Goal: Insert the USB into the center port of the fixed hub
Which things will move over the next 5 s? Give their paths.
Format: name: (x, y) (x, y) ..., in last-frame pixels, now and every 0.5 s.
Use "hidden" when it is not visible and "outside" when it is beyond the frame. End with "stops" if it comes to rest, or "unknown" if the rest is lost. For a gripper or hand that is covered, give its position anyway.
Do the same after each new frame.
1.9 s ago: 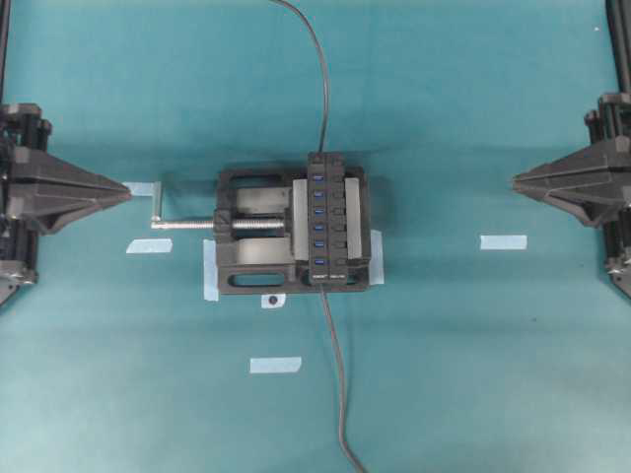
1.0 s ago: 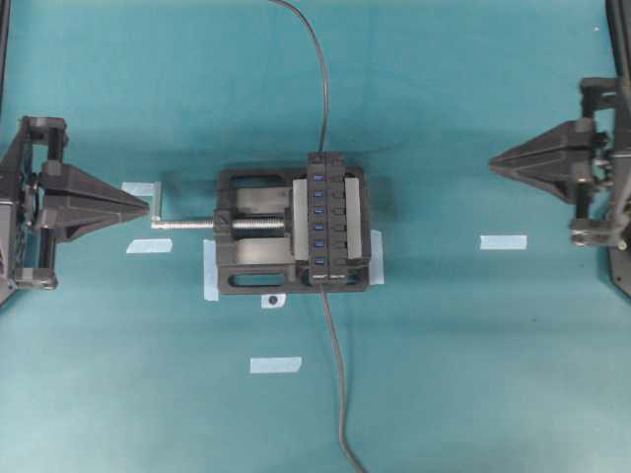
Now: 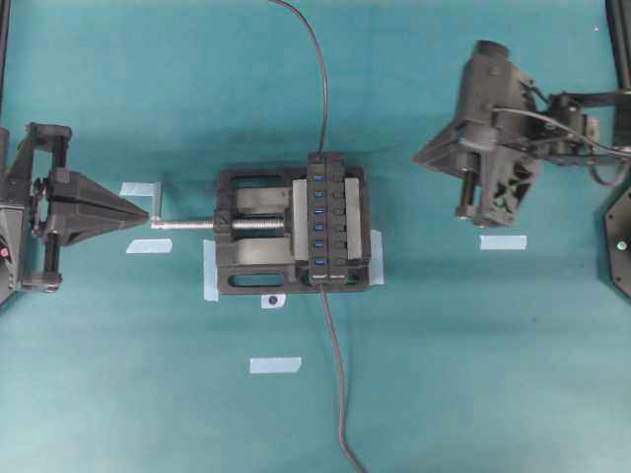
black USB plug with cable: (319, 159) (319, 159) (319, 159) (319, 159) (319, 159) (319, 159) (319, 159) (319, 159) (319, 159) (317, 155) (316, 146)
robot's right gripper: (435, 159) (400, 148) (366, 142) (353, 149) (349, 151) (341, 152) (332, 157) (329, 158) (328, 157) (327, 156) (325, 151)

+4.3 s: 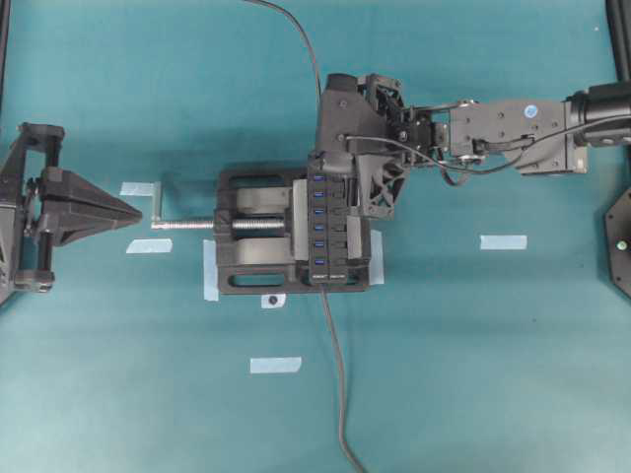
black USB plug with cable: (317, 159) (317, 150) (316, 141) (314, 146) (314, 156) (318, 172) (320, 186) (320, 194) (318, 197) stops
robot's right gripper: (327, 157) (327, 156) (326, 141) (327, 147) (326, 154) (324, 171) (333, 187) (333, 196) (332, 200) stops

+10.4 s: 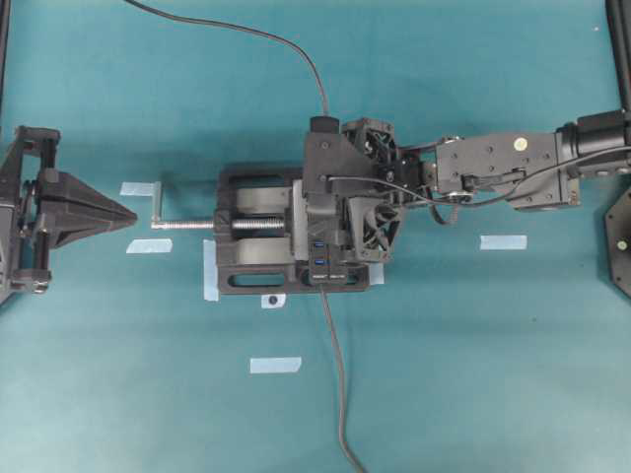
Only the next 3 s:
robot's right gripper: (327, 203) (336, 201) (359, 197) (361, 201) (365, 202) stops

